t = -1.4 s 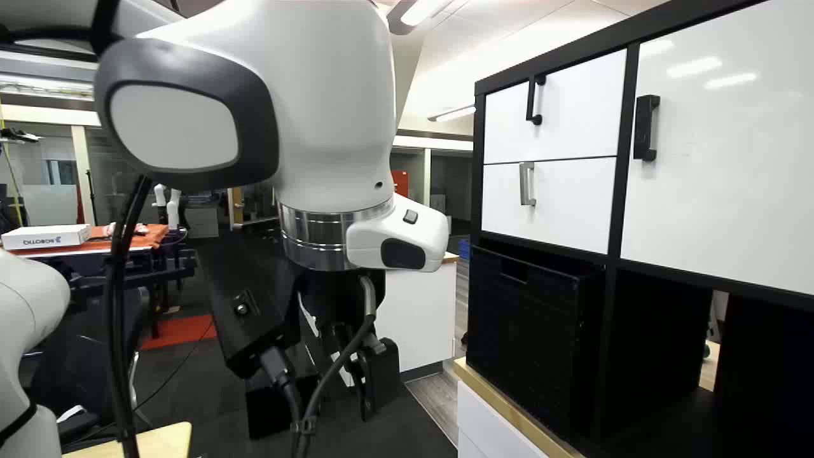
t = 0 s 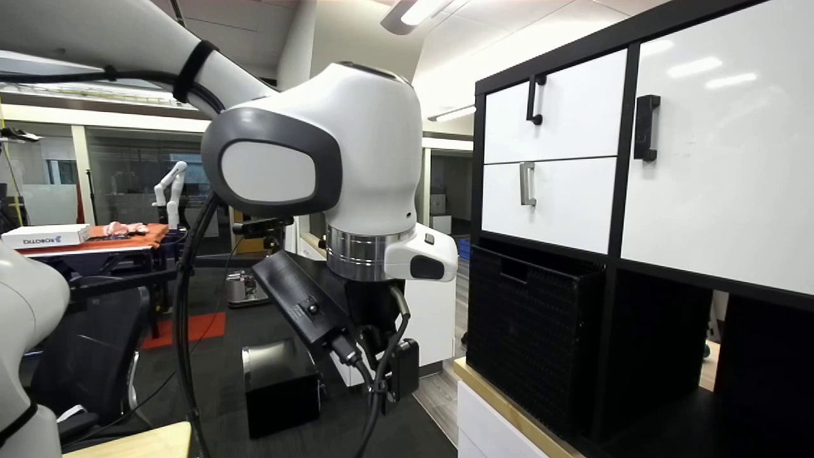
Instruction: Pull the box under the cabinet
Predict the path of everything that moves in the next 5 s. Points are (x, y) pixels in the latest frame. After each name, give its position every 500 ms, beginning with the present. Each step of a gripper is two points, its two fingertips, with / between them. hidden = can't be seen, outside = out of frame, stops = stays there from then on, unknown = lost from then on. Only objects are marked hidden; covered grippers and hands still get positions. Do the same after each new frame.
black woven box: (532, 338) (532, 338) (532, 338) (532, 338) (532, 338) (532, 338) (532, 338) (532, 338) (532, 338) (525, 343) (517, 349)
gripper: (388, 410)/(349, 365) (426, 390)/(384, 357) (465, 354)/(419, 336) (496, 317)/(448, 314) (511, 282)/(465, 291) (529, 266)/(485, 283) (543, 267)/(501, 285) (550, 272)/(511, 291) (549, 282)/(527, 293) (540, 290)/(536, 292) (518, 299)/(515, 301)

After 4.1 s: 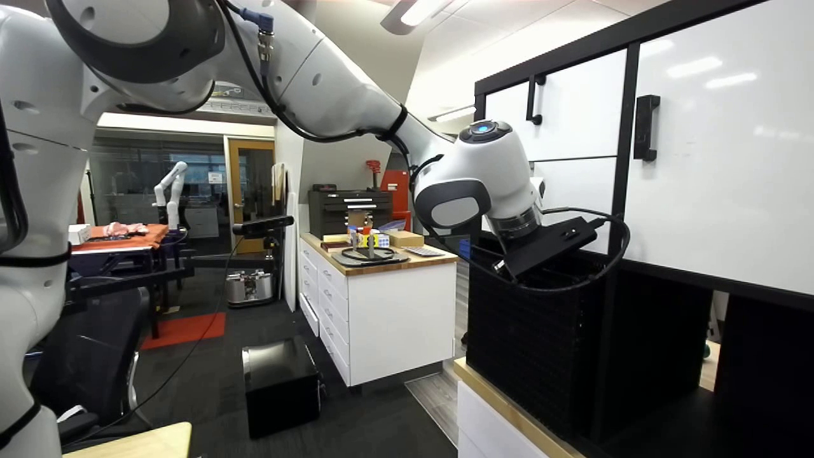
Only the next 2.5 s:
black woven box: (532, 338) (524, 344) (516, 350) (510, 354) (507, 356) (504, 359)
gripper: (549, 282)/(530, 293) (538, 291)/(534, 293) (514, 301)/(511, 302) (495, 306)/(486, 310) (485, 308)/(447, 316) (461, 301)/(404, 291)

